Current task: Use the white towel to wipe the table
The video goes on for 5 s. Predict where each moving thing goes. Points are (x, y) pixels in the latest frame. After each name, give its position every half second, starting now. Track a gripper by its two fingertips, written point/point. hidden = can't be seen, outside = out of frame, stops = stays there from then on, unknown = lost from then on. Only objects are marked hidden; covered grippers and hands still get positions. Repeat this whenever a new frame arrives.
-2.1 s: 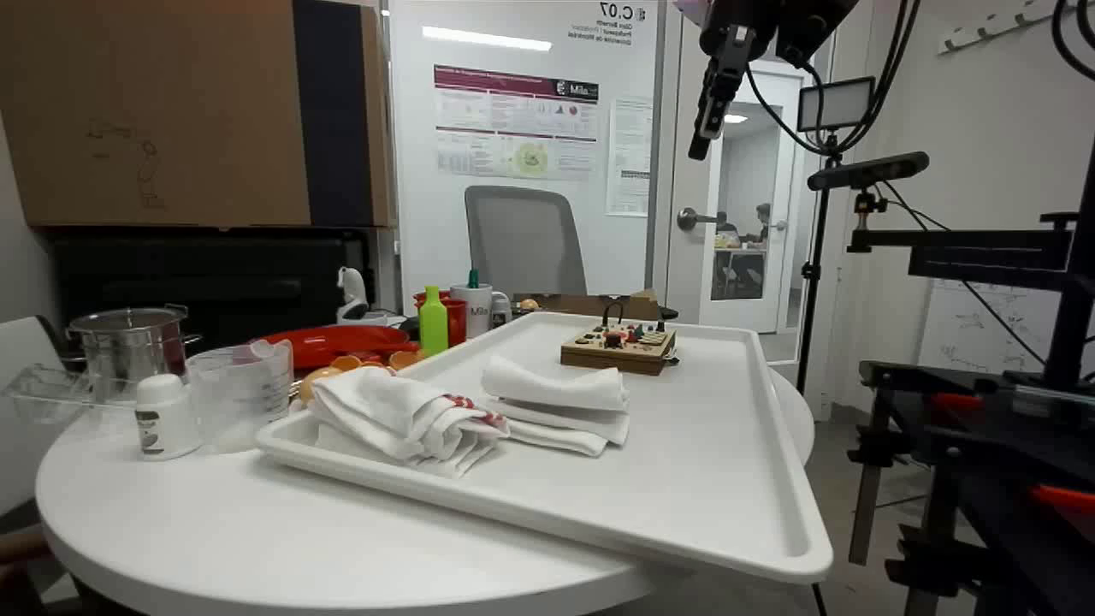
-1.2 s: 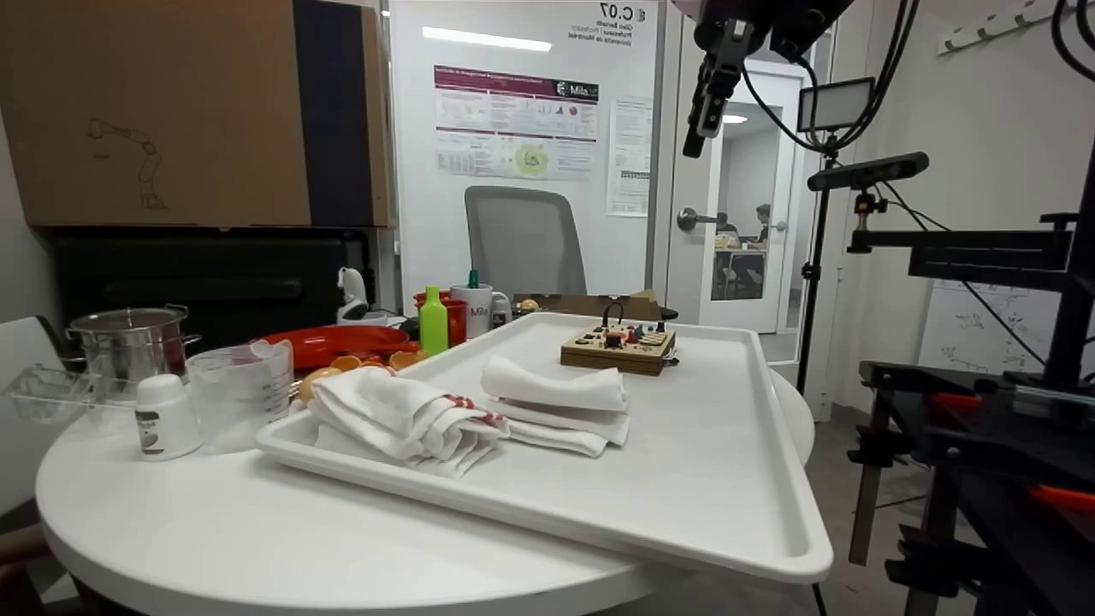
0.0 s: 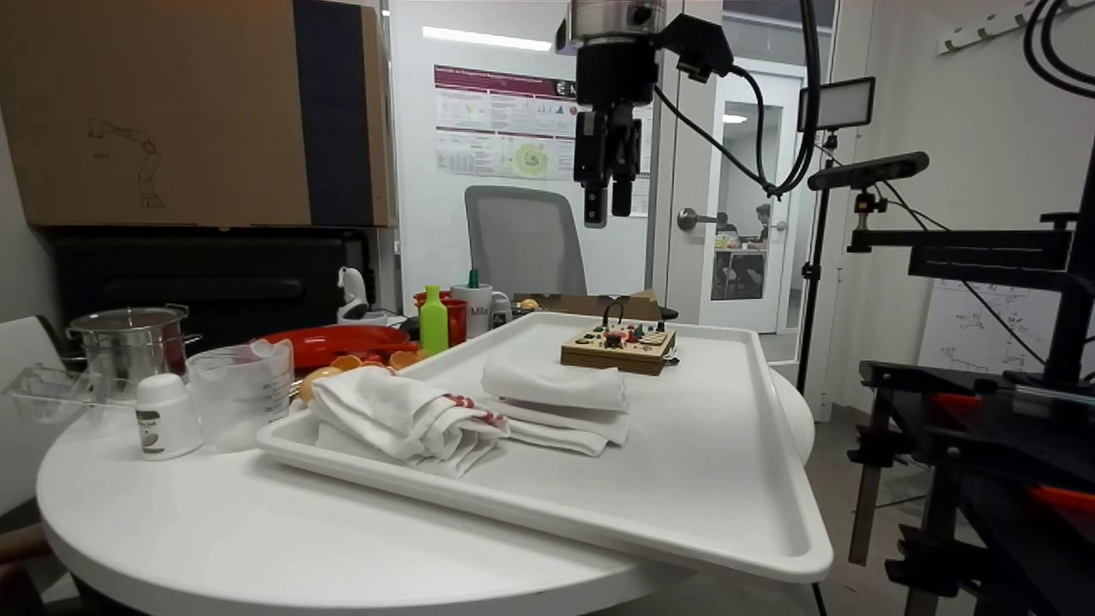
gripper: (618, 216)/(594, 229) (618, 221)/(594, 234) (587, 266)/(573, 276) (562, 312)/(561, 330) (551, 320)/(547, 351) (576, 347)/(560, 382) (569, 354)/(550, 389) (563, 371)/(545, 409) (564, 386)/(549, 425) (563, 397)/(550, 431) (556, 413)/(552, 424)

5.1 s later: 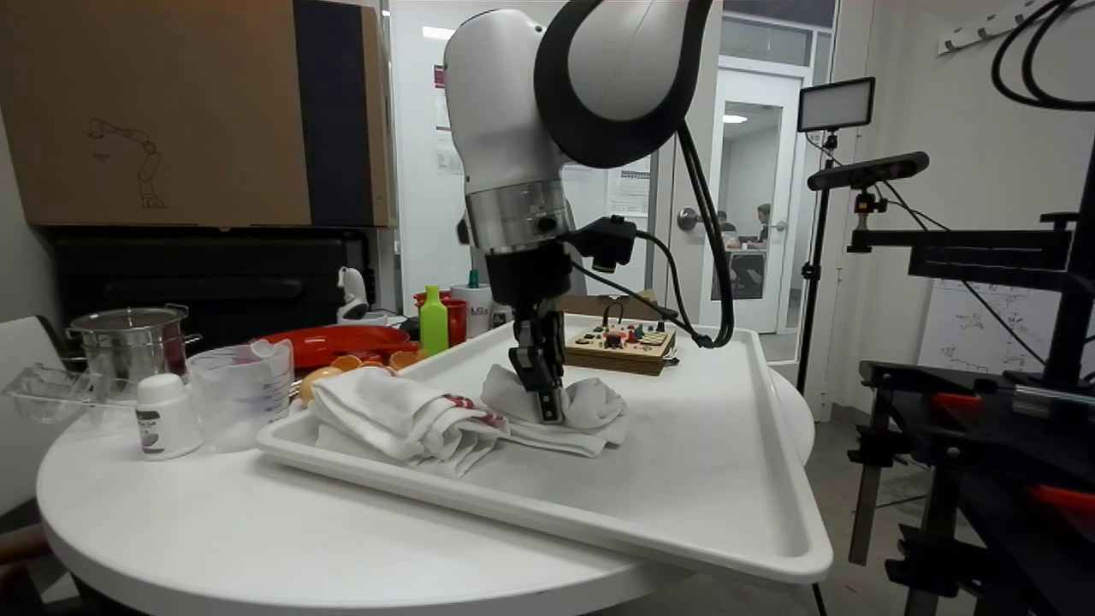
plain white towel: (554, 412) (558, 407) (567, 399) (584, 385) (580, 381) (529, 384) (502, 393) (505, 394) (530, 376) (547, 373) (547, 394)
gripper: (555, 415)/(552, 423) (552, 418)/(550, 425) (570, 400)/(568, 406) (590, 385)/(587, 391) (586, 384)/(584, 389) (531, 381)/(529, 387) (502, 404)/(499, 411) (507, 400)/(505, 407) (539, 376)/(536, 382) (551, 372)/(549, 377) (552, 396)/(550, 403)

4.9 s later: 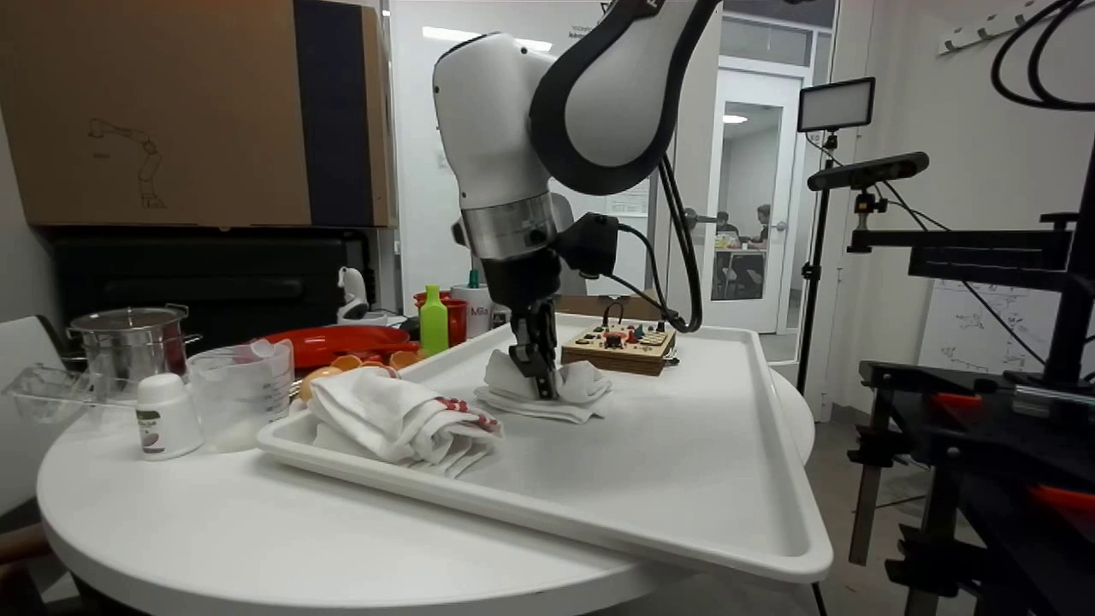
plain white towel: (544, 388) (575, 409) (582, 412) (583, 399) (585, 383) (580, 381) (577, 394) (582, 409) (583, 414) (578, 442) (581, 469)
gripper: (549, 392)/(547, 398) (586, 416)/(585, 423) (586, 415)/(585, 422) (582, 408)/(581, 415) (588, 384)/(586, 390) (583, 383)/(581, 389) (577, 397)/(574, 403) (585, 413)/(584, 420) (587, 416)/(585, 423) (581, 434)/(580, 443) (580, 476)/(581, 487)

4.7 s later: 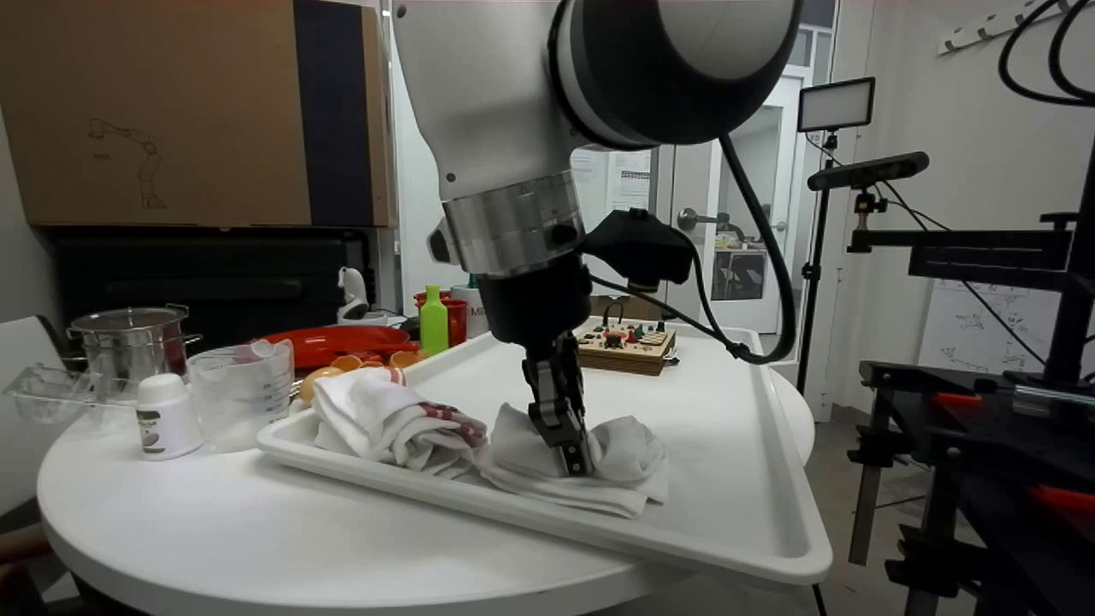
plain white towel: (573, 464) (588, 473) (611, 479) (645, 480) (679, 479) (695, 462) (692, 435) (692, 419) (692, 411) (685, 409) (626, 413)
white towel with red stripes: (397, 424) (403, 428) (410, 431) (418, 433) (423, 435) (423, 435) (423, 435) (423, 435) (424, 433) (416, 428) (389, 425)
large white tray: (585, 431) (591, 433) (597, 435) (605, 437) (609, 438) (609, 438) (609, 438) (609, 438) (609, 437) (601, 433) (578, 433)
gripper: (578, 461)/(578, 471) (583, 478)/(583, 489) (623, 486)/(624, 497) (647, 486)/(648, 497) (682, 481)/(683, 493) (704, 468)/(705, 478) (691, 432)/(690, 440) (696, 417)/(694, 425) (695, 413)/(692, 421) (685, 410)/(682, 417) (626, 415)/(623, 422)

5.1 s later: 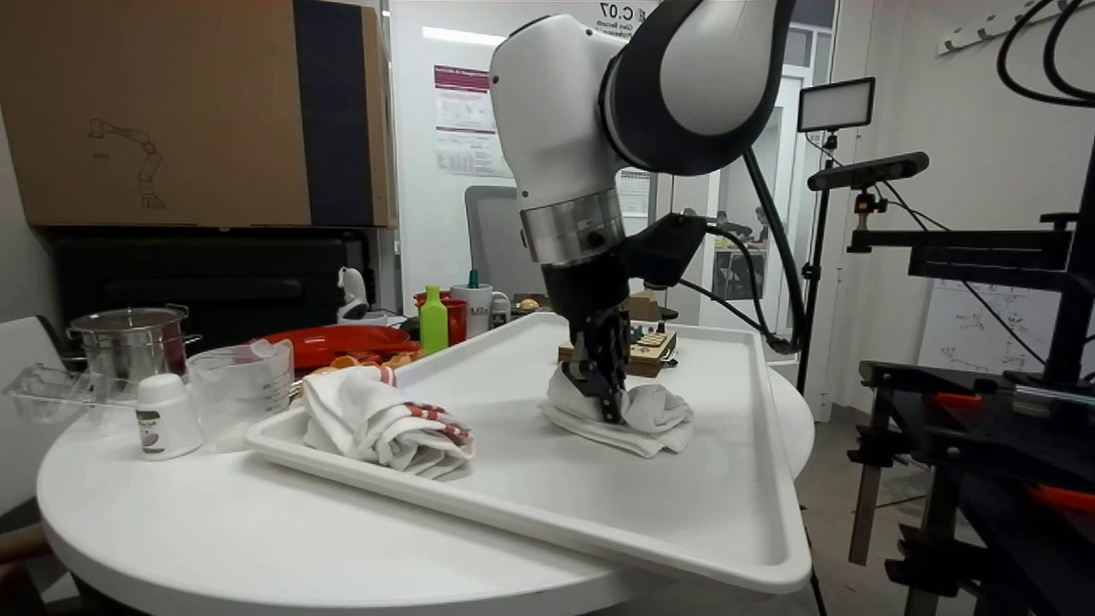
plain white towel: (618, 414) (589, 409) (561, 405) (534, 400) (536, 397) (538, 394) (542, 406) (550, 436) (583, 409) (597, 413) (605, 429)
gripper: (618, 415)/(614, 422) (571, 417)/(567, 424) (530, 417)/(526, 424) (538, 403)/(534, 409) (564, 384)/(560, 389) (569, 379)/(565, 385) (527, 416)/(523, 424) (550, 442)/(548, 451) (586, 414)/(584, 422) (616, 386)/(614, 392) (618, 391)/(616, 397)

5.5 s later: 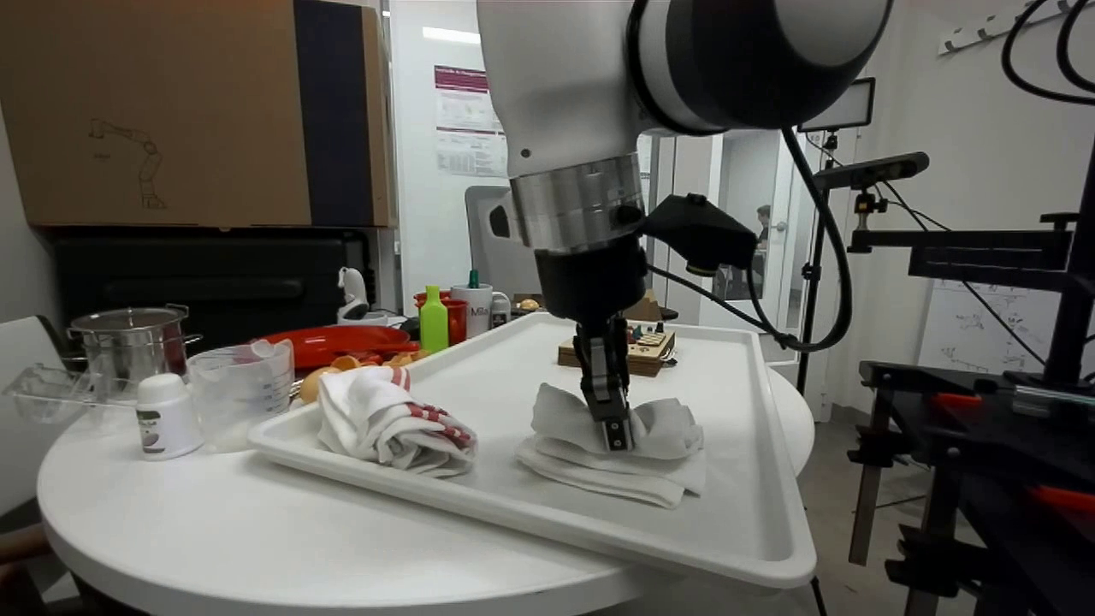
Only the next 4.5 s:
plain white towel: (613, 445) (613, 434) (613, 424) (615, 412) (626, 391) (606, 396) (588, 415) (610, 449) (622, 462) (633, 474)
gripper: (616, 440)/(616, 449) (606, 466)/(607, 478) (606, 438)/(606, 448) (619, 405)/(618, 413) (630, 388)/(627, 394) (607, 399)/(604, 406) (587, 416)/(585, 424) (615, 450)/(614, 460) (636, 465)/(635, 476) (635, 452)/(633, 488)

